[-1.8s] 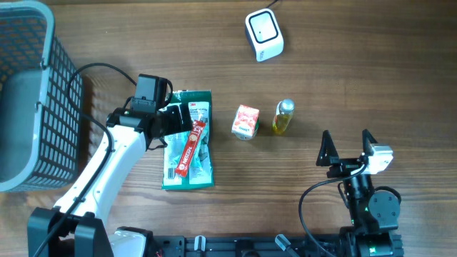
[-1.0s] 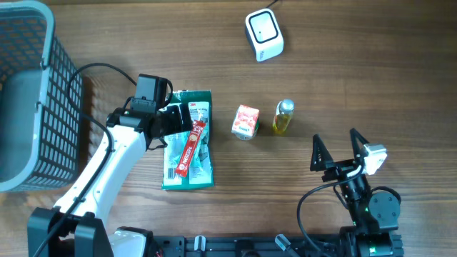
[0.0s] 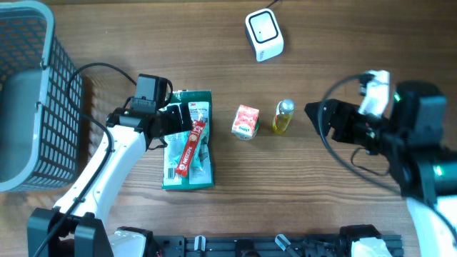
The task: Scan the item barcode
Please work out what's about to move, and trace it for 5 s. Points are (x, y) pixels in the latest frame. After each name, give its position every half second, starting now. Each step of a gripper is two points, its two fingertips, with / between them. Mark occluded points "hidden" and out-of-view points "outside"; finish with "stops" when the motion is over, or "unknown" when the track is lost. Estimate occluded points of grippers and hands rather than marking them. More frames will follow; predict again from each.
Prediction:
small red tissue pack: (245, 121) (245, 121) (245, 121) (245, 121) (245, 121) (221, 123) stops
robot's right gripper: (307, 108)/(327, 112) (259, 131)/(276, 134) (233, 128)/(251, 130) (241, 123)/(259, 125) (242, 122)/(258, 124) (228, 124)/(241, 123) (220, 130)/(234, 129) (238, 109)/(271, 108) (275, 104)/(311, 114) (270, 108)/(305, 117) (269, 106)/(304, 115)

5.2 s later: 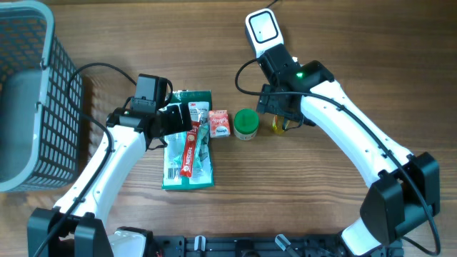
robot's right gripper: (269, 106)/(304, 115) (268, 107)/(302, 115) (268, 105)/(302, 114) (268, 105)/(301, 114) (272, 107)/(297, 114) (271, 108)/(295, 114) (273, 107)/(297, 112) (273, 111)/(297, 116) (273, 111)/(296, 115) (272, 111)/(297, 115) (276, 112)/(295, 117)

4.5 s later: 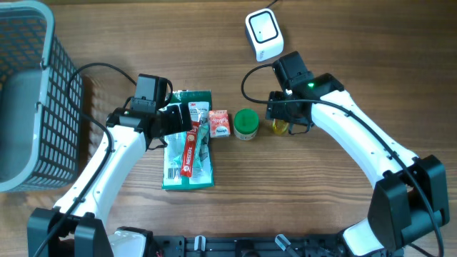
yellow bottle with silver cap: (283, 116) (284, 117) (284, 119) (289, 116) (291, 111) (284, 113) (277, 114) (295, 117) (310, 84) hidden (268, 24)
robot's right gripper: (272, 111)/(297, 115) (276, 112)/(295, 117) (274, 115)/(298, 115) (279, 114)/(293, 114) (303, 91)/(315, 95) (281, 106)/(286, 107) (280, 107)/(284, 108) (302, 108)/(314, 113) (317, 75)/(332, 79) (269, 44)/(284, 41) (256, 25)/(266, 18)

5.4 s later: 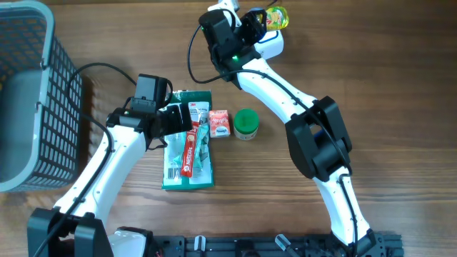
yellow bottle with silver cap: (267, 20) (274, 24) hidden hidden (390, 108) (391, 110) (391, 113) stops
jar with green lid: (246, 124) (246, 124) (246, 124) (246, 124) (246, 124) (246, 124) (246, 124) (246, 124) (246, 124) (247, 125) (255, 127)
robot's right gripper: (253, 19)/(262, 13) (257, 18)/(267, 12) (299, 24)/(316, 18) (376, 71)/(393, 76) (396, 99)/(408, 109) (391, 99)/(408, 113) (392, 93)/(417, 109) (331, 90)/(358, 98) (239, 106)/(269, 103) (234, 119)/(264, 113) (242, 124)/(266, 120)

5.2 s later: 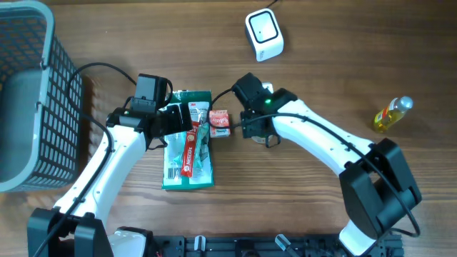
jar with green lid: (261, 128) (271, 130) (271, 132) stops
robot's right gripper: (252, 127)/(276, 124) (258, 127)/(291, 125) (263, 131)/(287, 131) (261, 131)/(292, 130) (262, 132)/(291, 131) (262, 133)/(289, 132) (263, 133)/(288, 132) (260, 134)/(289, 130) (259, 134)/(287, 134) (262, 135)/(286, 135) (260, 136)/(289, 137)

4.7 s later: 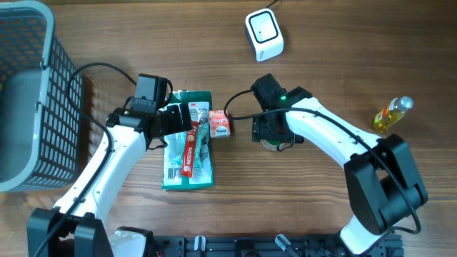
jar with green lid: (273, 135) (273, 135) (274, 135) (273, 139) (275, 144) (282, 141) (289, 138) (293, 136) stops
robot's right gripper: (260, 136)/(289, 137) (261, 135)/(288, 137) (260, 135)/(288, 137) (267, 135)/(285, 137) (269, 142)/(289, 147) (282, 131)/(303, 135) (277, 133)/(308, 136) (278, 133)/(311, 134) (302, 98)/(302, 98) (298, 99)/(306, 99) (291, 100)/(316, 103)

